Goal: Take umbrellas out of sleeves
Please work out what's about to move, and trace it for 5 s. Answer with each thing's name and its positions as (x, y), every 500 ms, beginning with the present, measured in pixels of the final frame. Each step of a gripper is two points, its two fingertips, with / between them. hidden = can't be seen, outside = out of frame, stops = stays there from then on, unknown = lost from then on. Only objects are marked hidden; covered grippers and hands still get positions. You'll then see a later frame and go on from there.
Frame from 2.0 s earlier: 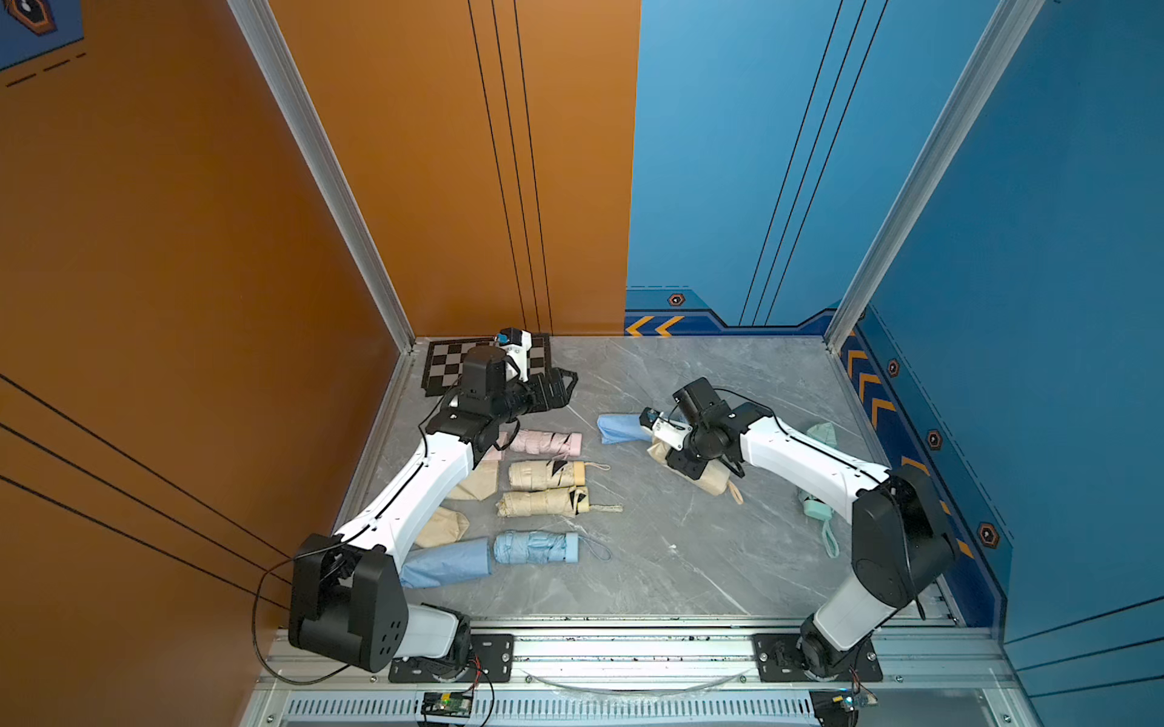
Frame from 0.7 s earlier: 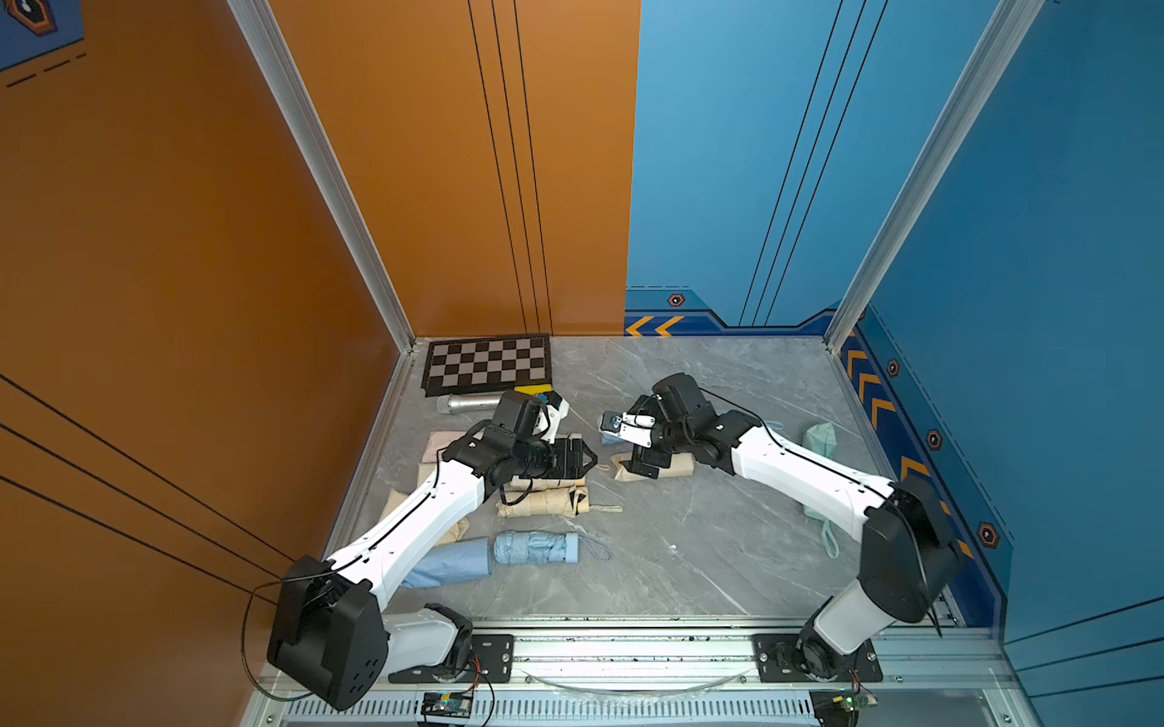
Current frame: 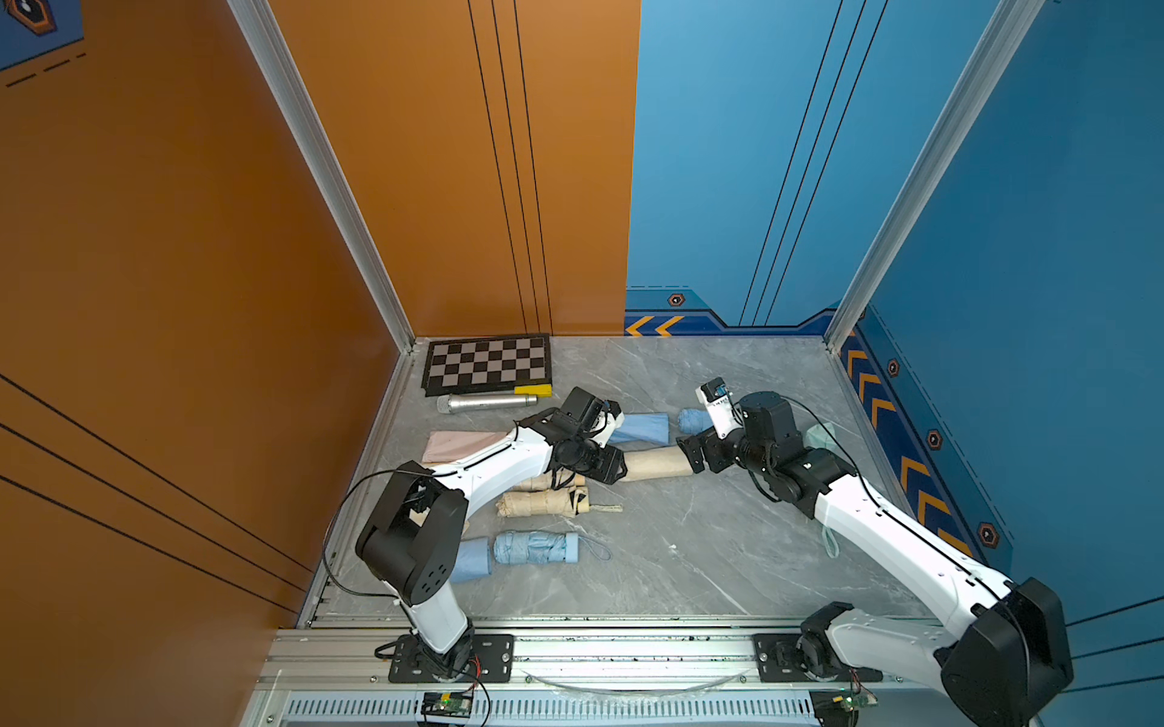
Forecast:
robot's right gripper: (678, 440)/(717, 418) (690, 437)/(731, 426) (691, 451)/(728, 443) (699, 465)/(725, 460) (698, 463)/(718, 460) (696, 466)/(712, 462) (704, 465)/(708, 464) (709, 464)/(709, 464) (717, 461)/(718, 461) (723, 461)/(724, 461) (727, 463)/(728, 463)

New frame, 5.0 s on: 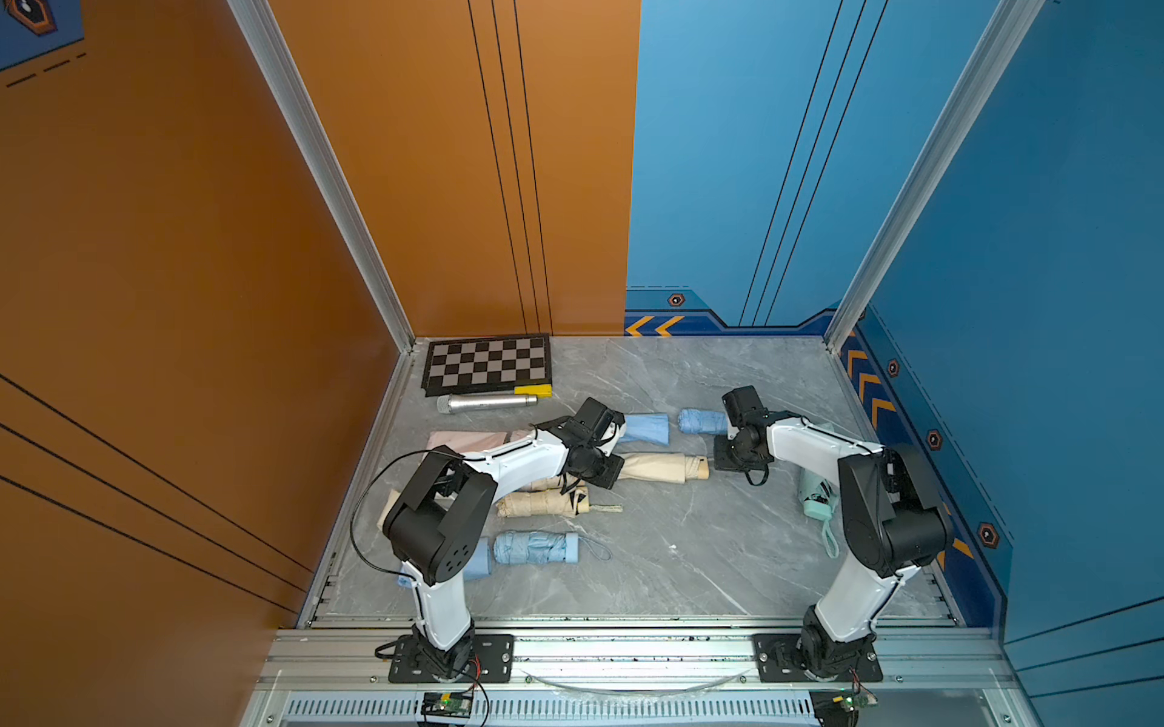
beige folded umbrella: (673, 467) (680, 467) (697, 467) (717, 467) stops
robot's right gripper: (727, 463)/(728, 463) (734, 462)/(735, 462) (748, 458)/(749, 458) (768, 457)/(769, 457) (777, 455)/(778, 455) (777, 453)/(778, 454) (776, 453)/(777, 453) (776, 453)/(776, 453) (776, 453)/(776, 453) (774, 452)/(778, 454) (763, 443)/(792, 458)

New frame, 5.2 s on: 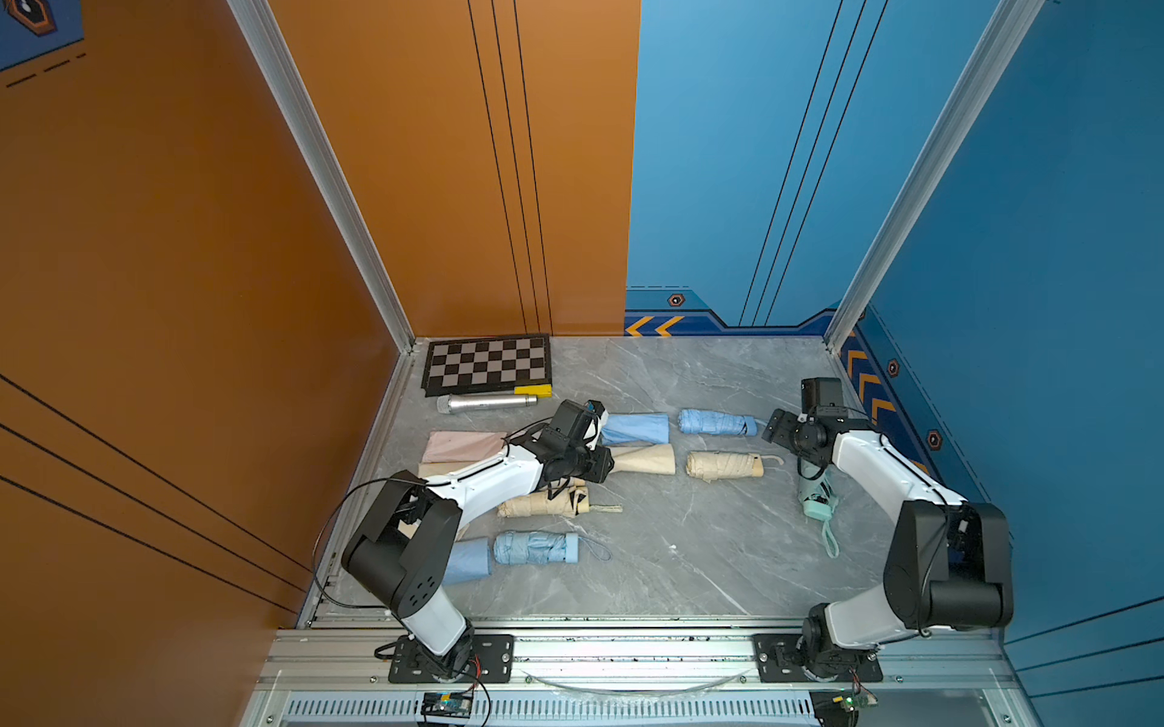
mint green umbrella sleeve: (818, 465) (818, 465) (818, 465) (817, 465) (812, 453) (789, 409) (710, 441) (656, 491) (653, 514) stops
mint green folded umbrella: (817, 482) (817, 482) (817, 482) (815, 481) (809, 469) (789, 428) (722, 454) (675, 495) (667, 514) stops
robot's left gripper: (598, 461)/(613, 465) (591, 455)/(615, 461) (583, 452)/(613, 460) (583, 450)/(615, 459) (572, 445)/(611, 452) (567, 442)/(606, 447) (568, 441)/(605, 443) (571, 442)/(597, 441) (576, 455)/(597, 453) (583, 495)/(603, 488) (581, 508)/(600, 501)
robot's right gripper: (770, 430)/(806, 448) (809, 430)/(852, 456) (805, 448)/(848, 473) (794, 465)/(824, 483) (801, 463)/(821, 475) (775, 412)/(798, 416) (680, 456)/(695, 440) (661, 509)/(665, 487) (661, 526)/(663, 504) (657, 532)/(658, 510) (649, 538)/(651, 498)

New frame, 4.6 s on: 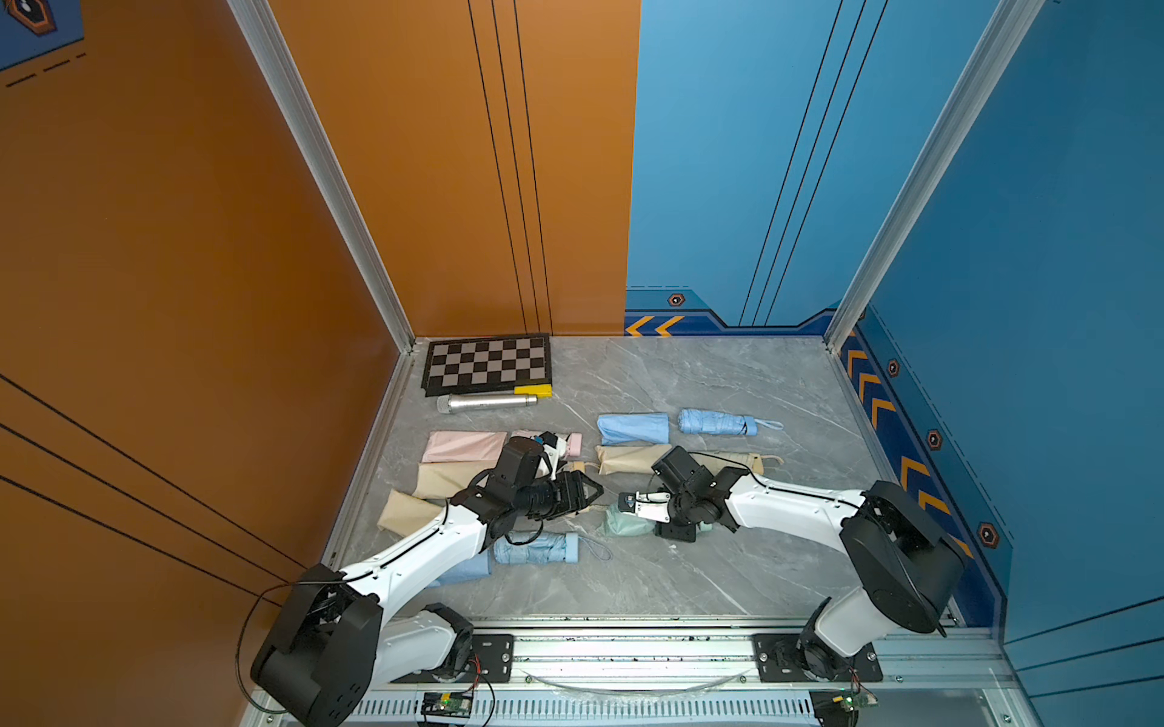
robot's left gripper: (582, 499)/(603, 491) (581, 509)/(601, 501) (584, 501)/(604, 495) (597, 510)/(612, 506) (606, 514)/(609, 513) stops
robot's right gripper: (656, 532)/(657, 510) (648, 539)/(650, 495) (648, 500)/(666, 453) (682, 458)/(722, 434) (712, 447)/(756, 442) (707, 480)/(745, 483) (690, 506)/(719, 507) (693, 512)/(708, 512) stops

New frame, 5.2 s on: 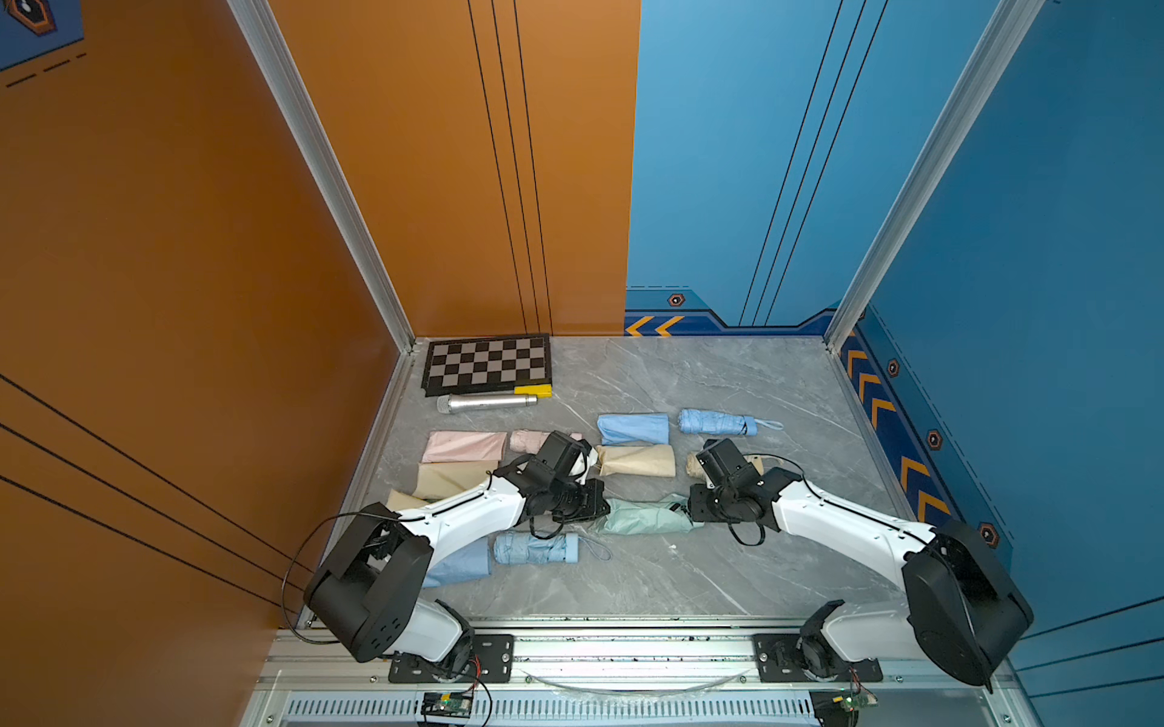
mint green folded umbrella: (664, 516) (664, 516) (664, 516) (665, 516) (671, 516) (677, 516) (683, 518) (689, 518) (694, 518) (698, 517) (703, 516)
robot's right gripper: (689, 506)/(709, 506) (686, 507)/(706, 507) (686, 506)/(705, 505) (692, 505)/(711, 504) (697, 506)/(716, 505) (702, 507)/(721, 506) (709, 508)/(728, 506) (713, 507)/(734, 506) (718, 507)/(739, 507) (723, 507)/(746, 507) (727, 507)/(751, 508)

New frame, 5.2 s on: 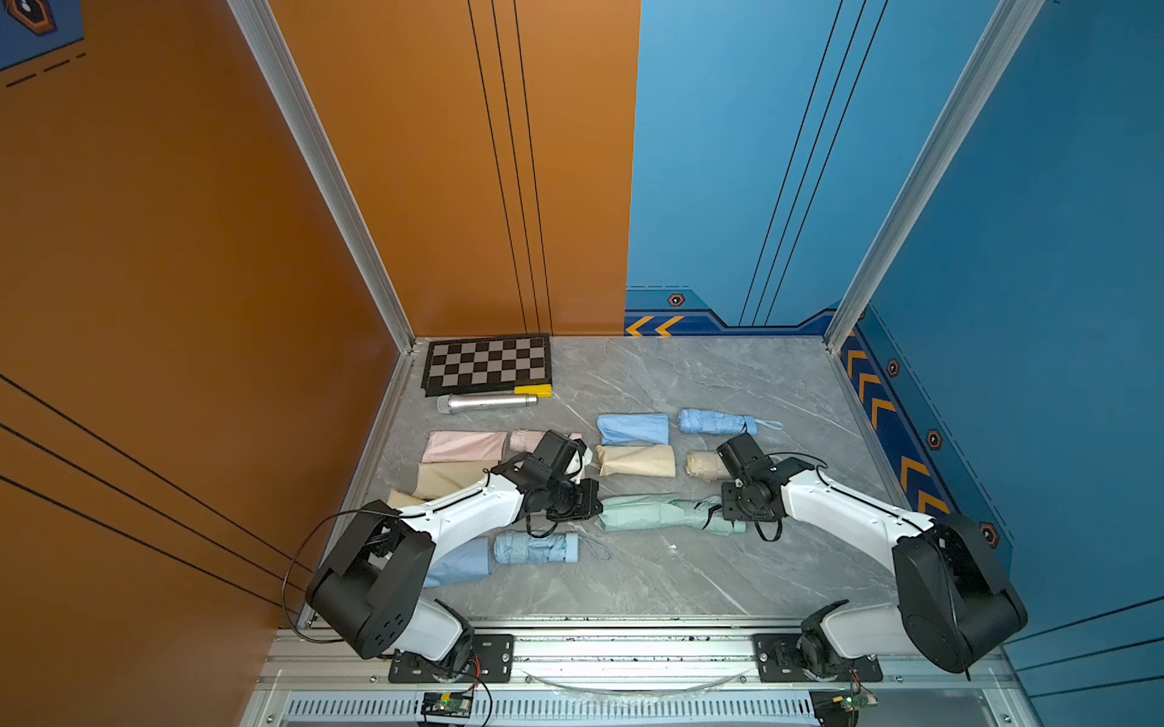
mint green folded umbrella: (706, 516) (709, 516) (711, 516) (711, 516) (711, 516) (711, 516) (712, 515) (715, 513) (724, 513) stops
robot's right gripper: (729, 507)/(753, 508) (734, 508)/(758, 508) (737, 500)/(761, 501) (696, 496)/(732, 476) (685, 529)/(698, 492) (695, 532)/(700, 503) (697, 524)/(698, 503) (702, 522)/(701, 501) (715, 523)/(713, 502) (726, 522)/(725, 501) (729, 521)/(727, 500)

